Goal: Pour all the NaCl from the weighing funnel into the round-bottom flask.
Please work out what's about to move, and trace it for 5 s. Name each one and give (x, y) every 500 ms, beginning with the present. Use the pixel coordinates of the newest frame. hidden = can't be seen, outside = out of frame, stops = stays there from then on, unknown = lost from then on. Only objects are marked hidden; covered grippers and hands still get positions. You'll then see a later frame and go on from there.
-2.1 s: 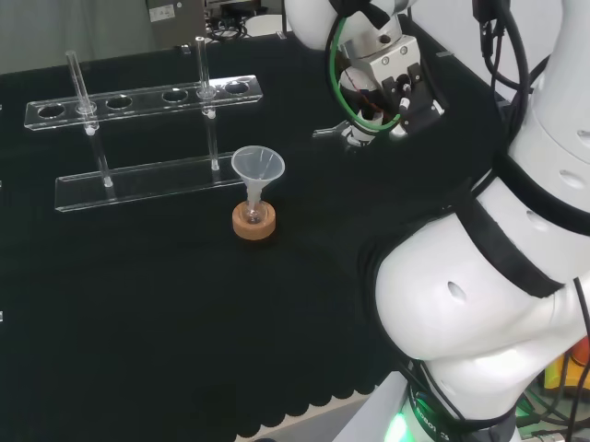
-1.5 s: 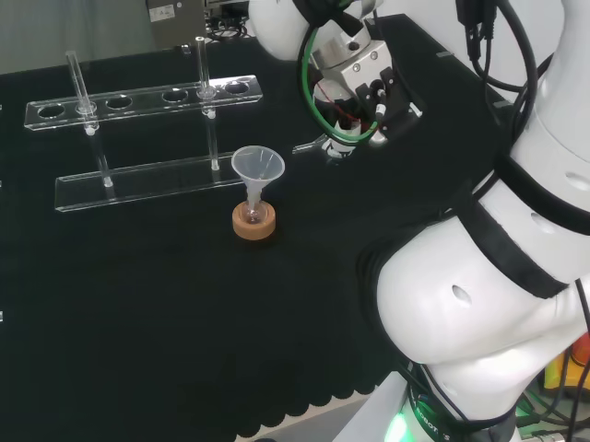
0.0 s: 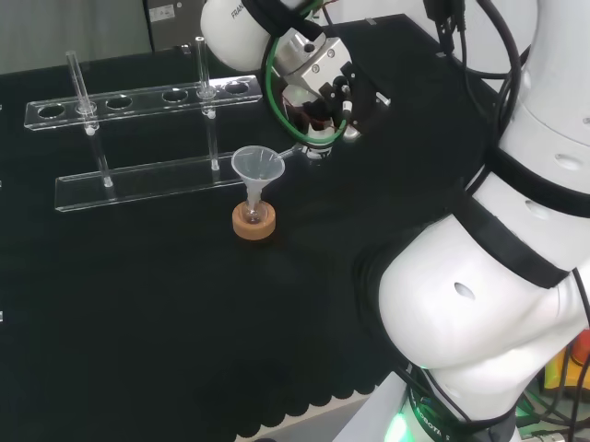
clear glass weighing funnel: (303, 148) (294, 146) (287, 145) (287, 147) (284, 149) (282, 150) (281, 150) (280, 150) (278, 150) stops
robot's hand: (320, 151) (313, 149) (304, 146) (310, 147) (306, 144) (303, 143) (302, 142) (302, 139) (301, 138) (299, 136) (296, 134)

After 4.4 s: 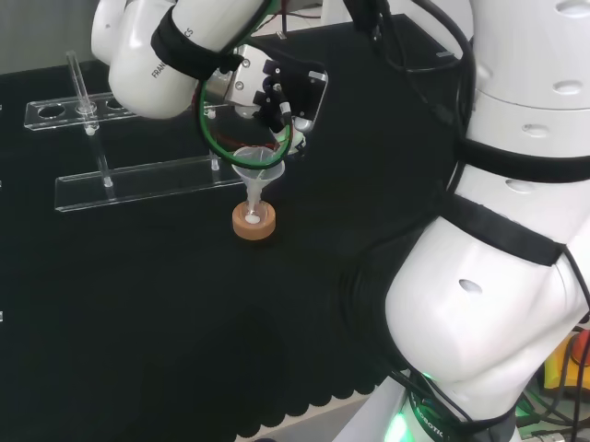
robot's hand: (300, 137) (297, 135) (293, 133) (288, 130) (287, 129) (287, 129) (287, 126) stops

